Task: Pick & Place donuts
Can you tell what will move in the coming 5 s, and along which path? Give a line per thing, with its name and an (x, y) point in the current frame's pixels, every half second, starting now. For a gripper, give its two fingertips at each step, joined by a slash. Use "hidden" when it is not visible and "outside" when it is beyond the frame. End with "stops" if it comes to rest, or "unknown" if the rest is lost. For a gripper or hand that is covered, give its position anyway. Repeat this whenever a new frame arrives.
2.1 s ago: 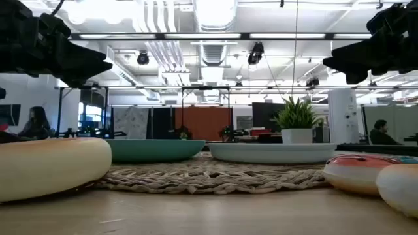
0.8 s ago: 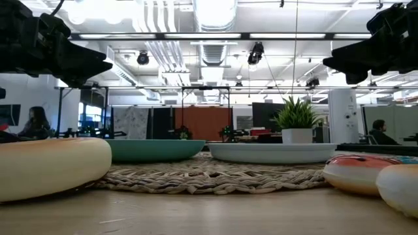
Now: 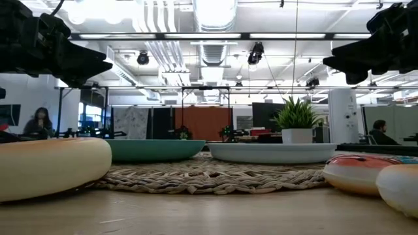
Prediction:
robot's right gripper: (331, 54)/(323, 62) (323, 53)/(322, 71) (333, 53)/(338, 74) outside outside outside outside outside outside outside (387, 106)/(387, 107)

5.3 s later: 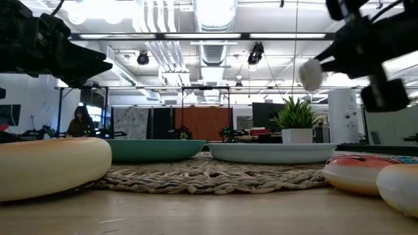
white frosted donut: (311, 75) (283, 64) (267, 52) (258, 39) (244, 27) hidden hidden hidden hidden hidden hidden
robot's left gripper: (110, 70)/(105, 65) (110, 70)/(105, 64) (110, 51)/(106, 34) (116, 39)/(112, 24) (161, 47)/(162, 31) (211, 11)/outside outside outside outside outside outside
robot's right gripper: (303, 71)/(303, 71) (282, 94)/(282, 94) (260, 35)/(260, 36) (254, 33)/(254, 33) (241, 21)/(241, 22) outside outside outside outside outside outside

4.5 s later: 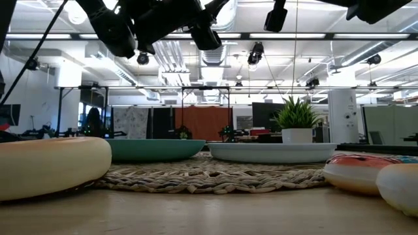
white frosted donut: hidden hidden (246, 18) (249, 83) (250, 136) (242, 145) stops
green plate: (145, 150) (145, 150) (145, 150) (142, 142) (141, 138) (142, 149) stops
robot's left gripper: outside outside (244, 33)/(244, 33) (233, 102)/(233, 102) (245, 136)/(248, 133) (230, 142)/(238, 136) (230, 102)/(236, 96) (210, 76)/(216, 70) stops
robot's right gripper: outside outside (258, 5)/(261, 27) (283, 19)/(288, 38) (280, 26)/(286, 46) (280, 26)/(286, 45) (302, 23)/(306, 46) outside outside outside outside

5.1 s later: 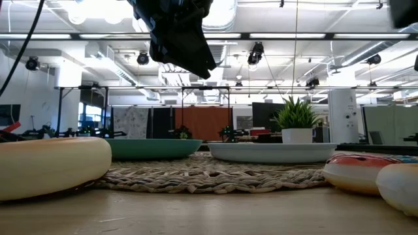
pink sprinkled donut: hidden (349, 58) (303, 31) (288, 18) (285, 15) (284, 12) (283, 11) (276, 25) (251, 77) (238, 114) (245, 141)
robot's left gripper: (208, 75)/(212, 69) (217, 71)/(222, 62) (241, 32)/(249, 25) (250, 2)/outside (259, 18)/(271, 10) (274, 12)/(288, 3) (276, 18)/(285, 13) (276, 26)/(276, 26) (236, 93)/(236, 93) (230, 127)/(230, 127) (231, 150)/(231, 151)
robot's right gripper: outside (343, 50)/(343, 50) (296, 26)/(296, 26) (285, 13)/(285, 13) (283, 3)/(283, 3) (283, 3)/(283, 4) (282, 3)/(282, 4) outside/(283, 9) outside/(297, 3) outside/(303, 10) outside/(302, 10)

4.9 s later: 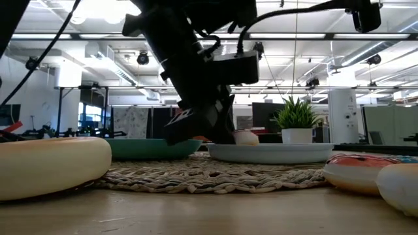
pink sprinkled donut: (243, 140) (251, 142) (247, 149) stops
blue frosted donut: (396, 168) (396, 168) (396, 168) (396, 168) (396, 168) (397, 169) (316, 127) (278, 134) (273, 144) (272, 149) (272, 149)
robot's left gripper: (231, 151)/(231, 151) (239, 136)/(237, 143) (212, 116)/(211, 121) (185, 51)/(187, 47) (148, 62)/(149, 57) (145, 67)/(146, 63) (144, 67)/(145, 63) (143, 68)/(145, 63) (149, 63)/(151, 57) (150, 66)/(152, 61) (147, 68)/(149, 62)
robot's right gripper: outside/(302, 10) outside/(303, 11) outside/(310, 16) (413, 73)/(405, 100) (407, 151)/(391, 153) (395, 177)/(390, 178) (309, 107)/(310, 107) (273, 141)/(274, 141) (267, 134)/(273, 136) (343, 54)/(327, 70) (363, 131)/(341, 138)

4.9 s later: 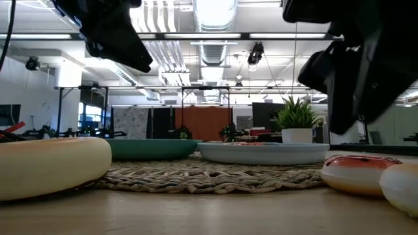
red donut with chocolate drizzle: (362, 175) (362, 175) (363, 174) (365, 166) (339, 139) (295, 134) (296, 139) (298, 149) stops
robot's right gripper: (361, 118)/(340, 128) (340, 132)/(325, 134) (364, 166)/(346, 162) (373, 182)/(361, 181) (325, 112)/(325, 112) (299, 139)/(299, 139) (298, 139)/(301, 140) (278, 115)/(282, 115) (274, 121)/(273, 126) (274, 136)/(273, 140) (254, 142)/(255, 144)

